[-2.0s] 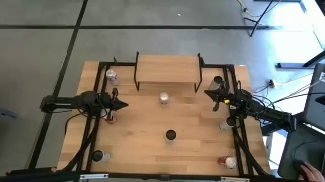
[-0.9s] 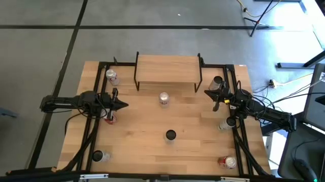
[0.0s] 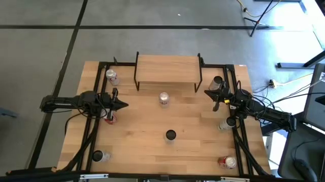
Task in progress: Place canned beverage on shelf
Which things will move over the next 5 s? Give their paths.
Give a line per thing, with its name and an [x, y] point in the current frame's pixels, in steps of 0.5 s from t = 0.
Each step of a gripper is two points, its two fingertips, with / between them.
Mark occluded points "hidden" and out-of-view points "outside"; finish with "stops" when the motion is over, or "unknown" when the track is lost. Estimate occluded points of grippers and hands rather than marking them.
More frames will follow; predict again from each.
tall white can with black top: [215, 84] [215, 84] [215, 84] [215, 84] [215, 84] [215, 84] [215, 84] [215, 84] [215, 84] [216, 83] [212, 77]
robot's left gripper: [129, 105]/[129, 105] [129, 105]/[129, 105] [126, 97]/[126, 97] [120, 87]/[120, 87] [123, 88]/[123, 88] stops
robot's right gripper: [204, 91]/[204, 91] [205, 91]/[205, 91] [206, 89]/[206, 89] [210, 77]/[210, 77] [219, 69]/[220, 69] [215, 75]/[223, 71] [213, 79]/[223, 74] [214, 77]/[223, 73] [212, 85]/[220, 81] [214, 84]/[220, 81] [217, 75]/[223, 72]

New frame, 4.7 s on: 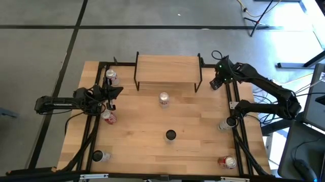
tall white can with black top: [216, 82] [209, 74] [201, 66] [195, 61] stops
robot's left gripper: [123, 88]/[123, 88] [123, 88]/[123, 88] [123, 88]/[123, 88] [124, 88]/[124, 88] [124, 88]/[124, 88] [124, 88]/[124, 88] [124, 88]/[124, 88] [124, 90]/[124, 90] [127, 93]/[127, 93] [142, 104]/[142, 104] [157, 102]/[157, 102]
robot's right gripper: [215, 82]/[221, 79] [218, 69]/[225, 66] [209, 59]/[215, 56] [194, 59]/[199, 55] [192, 60]/[198, 57] [191, 59]/[200, 53] [198, 63]/[207, 55] [197, 87]/[205, 76] [184, 108]/[187, 95] [183, 116]/[184, 103] [187, 114]/[188, 101]

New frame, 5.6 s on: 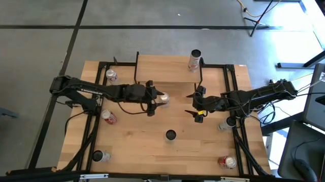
silver Diet Coke can: [164, 100] [164, 100] [164, 100] [164, 100] [164, 100] [164, 100] [164, 100] [164, 100] [169, 85] [175, 65] [178, 58]
robot's left gripper: [165, 95]/[165, 103] [163, 91]/[166, 98] [165, 92]/[168, 98] [166, 92]/[170, 98] [166, 91]/[170, 97] [165, 90]/[171, 99] [164, 94]/[169, 103] [165, 96]/[169, 103] [169, 79]/[173, 88] [171, 55]/[176, 63] [177, 54]/[181, 61]
robot's right gripper: [185, 110]/[187, 97] [185, 111]/[187, 99] [185, 113]/[187, 101] [185, 112]/[187, 101] [185, 112]/[187, 101] [185, 112]/[187, 101] [185, 112]/[187, 101] [185, 112]/[187, 101] [185, 113]/[187, 101] [185, 116]/[186, 104] [185, 116]/[186, 104]

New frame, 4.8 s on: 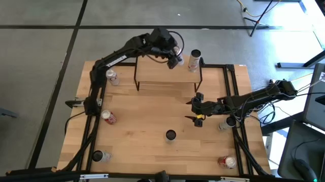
silver Diet Coke can: [178, 56] [178, 61] stops
robot's left gripper: [176, 51]/[180, 59] [176, 56]/[180, 63] [177, 58]/[181, 65] [178, 58]/[182, 65] [178, 56]/[182, 65] [168, 57]/[172, 67] [159, 80]/[162, 92] [154, 98]/[155, 111] [133, 80]/[141, 88] [112, 67]/[122, 73] [106, 69]/[116, 73]

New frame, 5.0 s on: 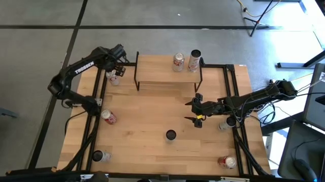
silver Diet Coke can: [178, 63] [178, 63] [178, 63] [178, 63] [178, 63] [178, 63] [178, 63] [178, 63] [178, 63] [179, 60] [179, 56]
white and pink soda can: [112, 77] [112, 77] [114, 78] [116, 84] [131, 95] [153, 108] [170, 112] [171, 109] [175, 95] [170, 81] [156, 86]
robot's left gripper: [106, 69]/[116, 73] [108, 72]/[117, 76] [109, 74]/[117, 77] [111, 78]/[117, 82] [119, 94]/[124, 100] [147, 102]/[150, 109] [166, 103]/[167, 112] [173, 102]/[173, 111] [173, 92]/[174, 100] [177, 63]/[179, 72] [175, 61]/[176, 68]
robot's right gripper: [184, 117]/[185, 105] [184, 117]/[185, 105] [184, 117]/[185, 105] [184, 117]/[185, 105] [184, 117]/[185, 105] [182, 116]/[183, 105] [177, 114]/[177, 110] [175, 113]/[175, 112] [186, 108]/[186, 107] [189, 107]/[189, 107] [188, 107]/[189, 106]

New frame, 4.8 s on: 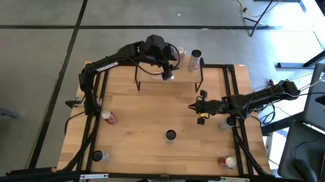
white and pink soda can: [164, 75] [146, 103] [132, 123] [118, 144] [113, 151] [112, 152] [112, 153] [112, 153] [111, 153] [111, 154] hidden
robot's left gripper: [177, 61]/[179, 68] [172, 62]/[174, 68] [165, 84]/[165, 91] [149, 116]/[149, 123] [129, 136]/[131, 143] [119, 144]/[125, 150] [110, 148]/[118, 153] [109, 148]/[117, 153] [106, 152]/[115, 157] [109, 148]/[117, 154] [113, 141]/[121, 147]

